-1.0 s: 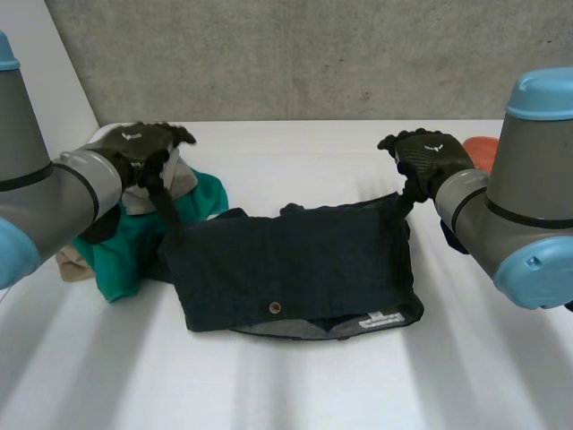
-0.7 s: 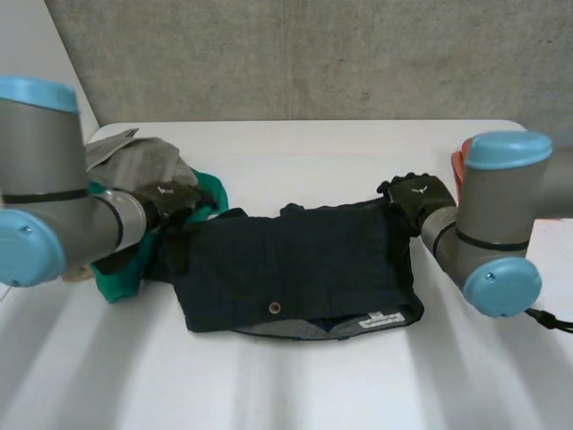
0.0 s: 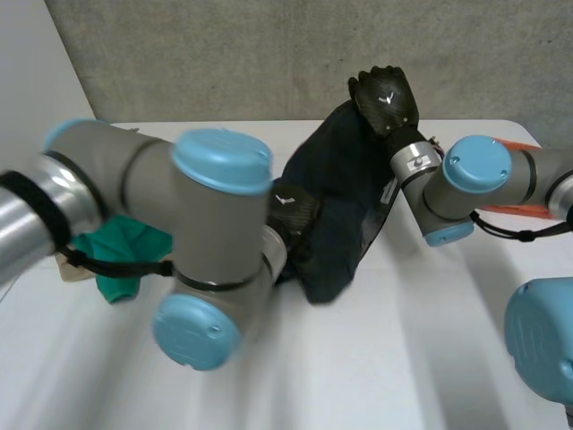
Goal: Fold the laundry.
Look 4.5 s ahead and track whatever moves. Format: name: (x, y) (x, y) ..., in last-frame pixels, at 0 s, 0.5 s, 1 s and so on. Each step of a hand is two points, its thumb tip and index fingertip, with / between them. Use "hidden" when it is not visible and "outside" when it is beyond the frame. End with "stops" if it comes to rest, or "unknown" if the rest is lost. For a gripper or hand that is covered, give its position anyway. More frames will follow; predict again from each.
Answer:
dark navy shorts: (321, 211) (306, 222) (306, 222) (309, 156) (311, 89) (311, 53) (300, 140) (291, 209) (291, 207) (291, 202)
left black-gloved robot hand: (303, 253)/(319, 213) (221, 256)/(244, 178) (221, 288)/(244, 236) outside outside outside outside (181, 285)/(203, 207) (195, 284)/(213, 238) (196, 254)/(211, 220)
right black-gloved robot hand: (363, 115)/(352, 90) (406, 207)/(415, 137) (346, 289)/(349, 249) outside outside outside outside (405, 269)/(382, 200) (388, 281)/(366, 234) (376, 244)/(363, 218)

